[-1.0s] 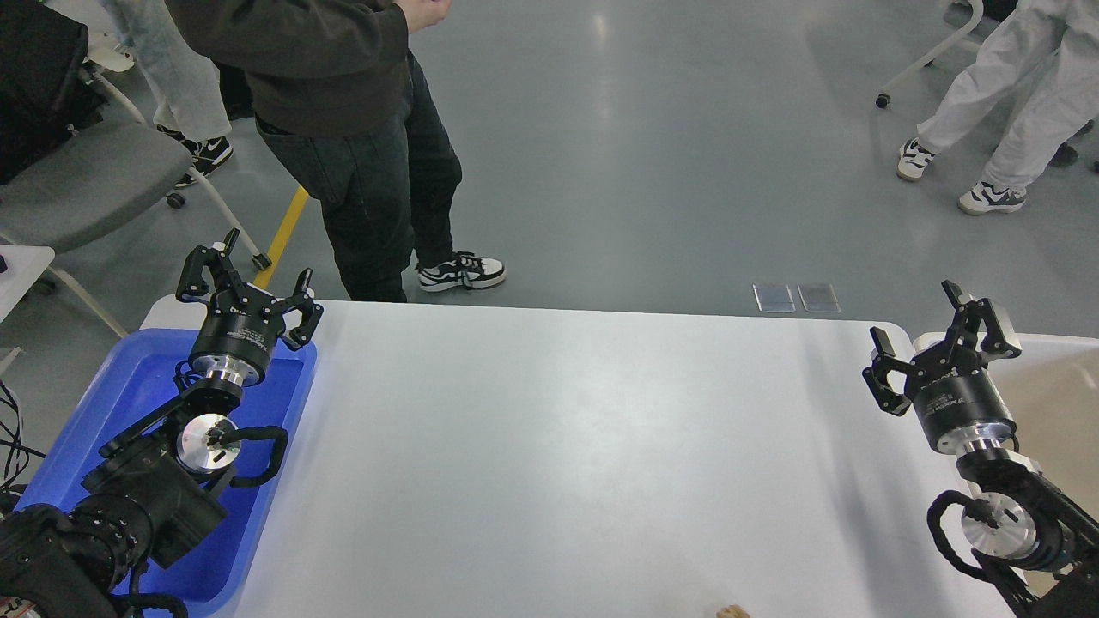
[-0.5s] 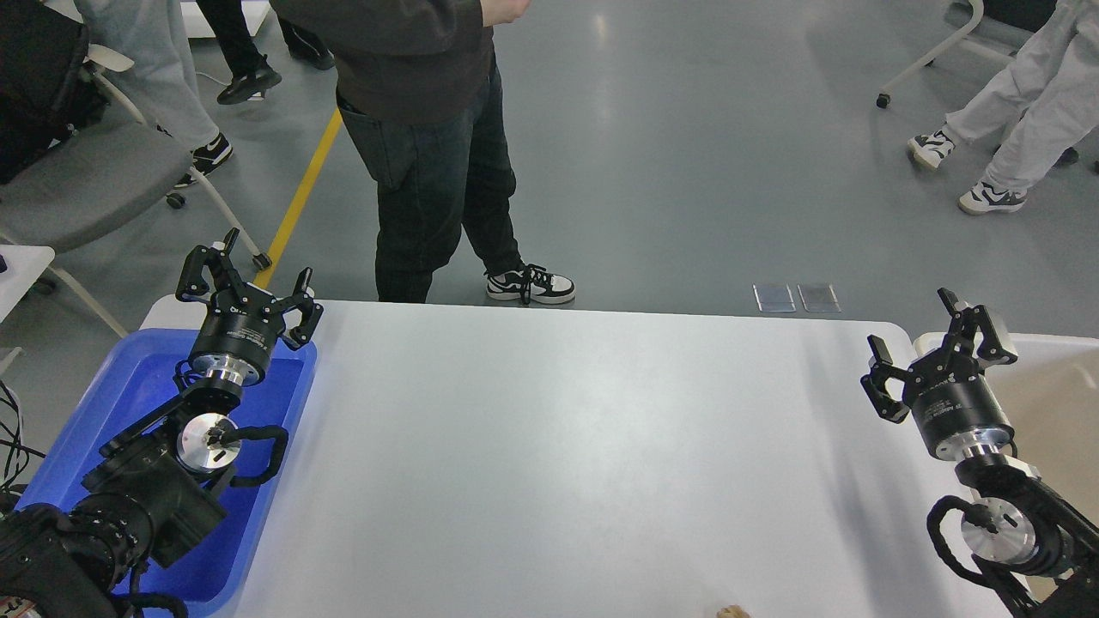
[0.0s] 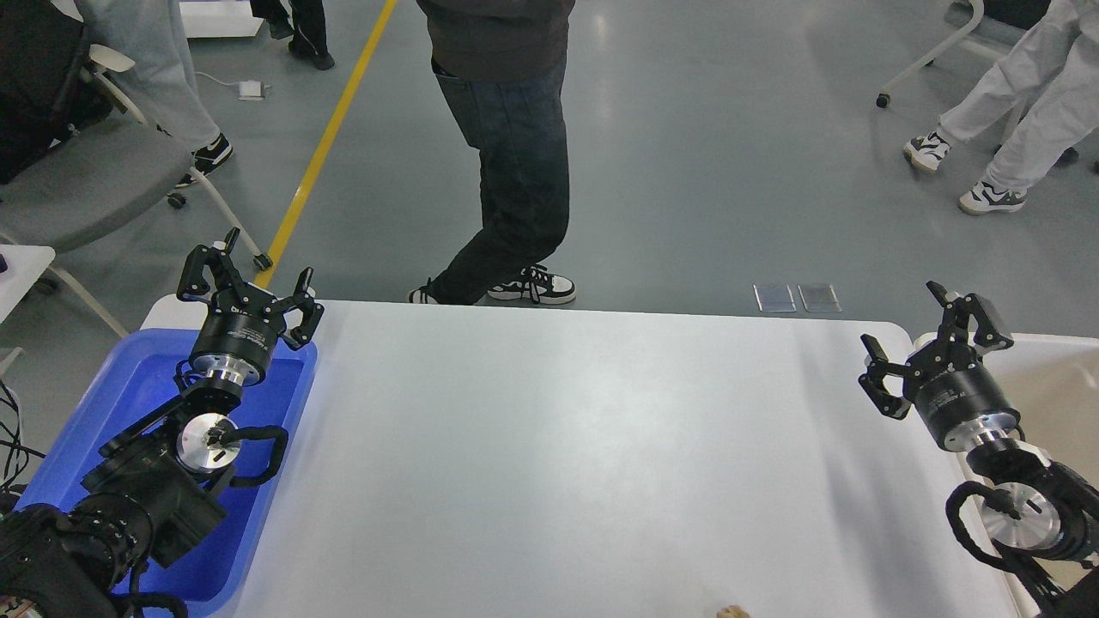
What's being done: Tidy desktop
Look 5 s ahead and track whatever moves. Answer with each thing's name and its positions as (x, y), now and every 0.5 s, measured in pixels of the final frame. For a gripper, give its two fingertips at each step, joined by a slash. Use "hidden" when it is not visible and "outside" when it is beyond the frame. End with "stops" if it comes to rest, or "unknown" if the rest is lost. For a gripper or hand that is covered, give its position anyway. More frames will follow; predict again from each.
crumpled brown paper ball: (733, 615) (733, 615) (733, 615) (733, 615) (733, 615) (733, 615) (733, 615) hidden (733, 567) (781, 399) (931, 226)
robot's right gripper: (924, 271)/(868, 323) (852, 278)/(845, 340) (766, 385)/(807, 408) (711, 537)/(755, 500) outside/(709, 557) outside/(708, 582) outside/(711, 605) outside (700, 589)/(700, 589) (741, 385)/(741, 385) (911, 181)/(911, 181)

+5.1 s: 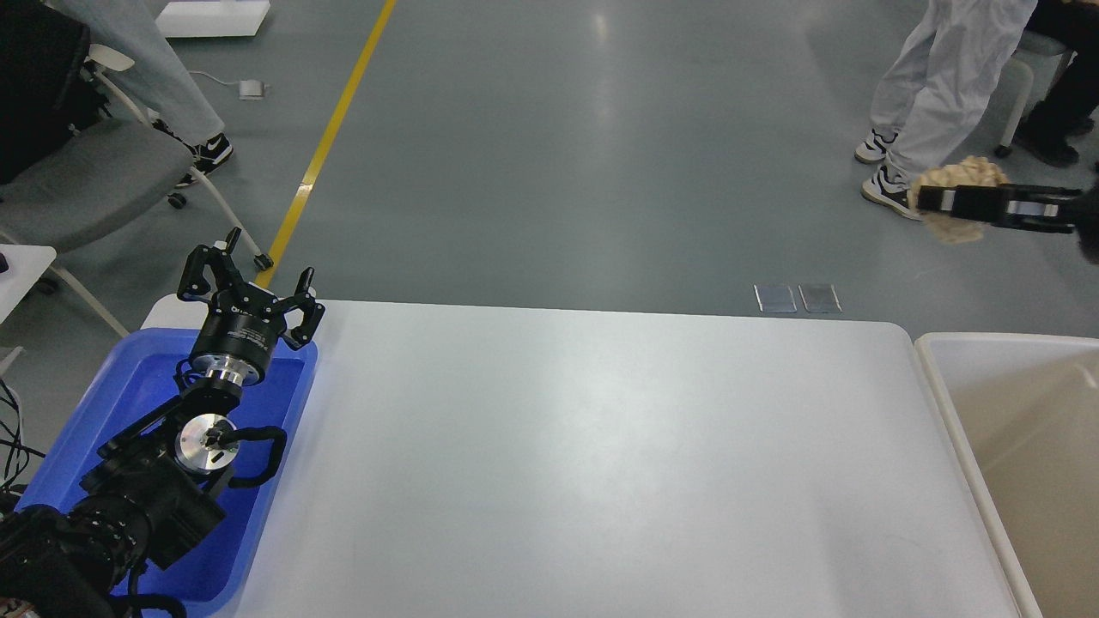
crumpled brown paper ball: (958, 199) hidden hidden hidden hidden (1066, 462) (1010, 477) hidden hidden hidden hidden
robot's right gripper: (950, 167)/(950, 167) outside outside outside outside outside outside outside (1035, 294)/(993, 350) (899, 276)/(853, 326) (913, 269)/(864, 316)

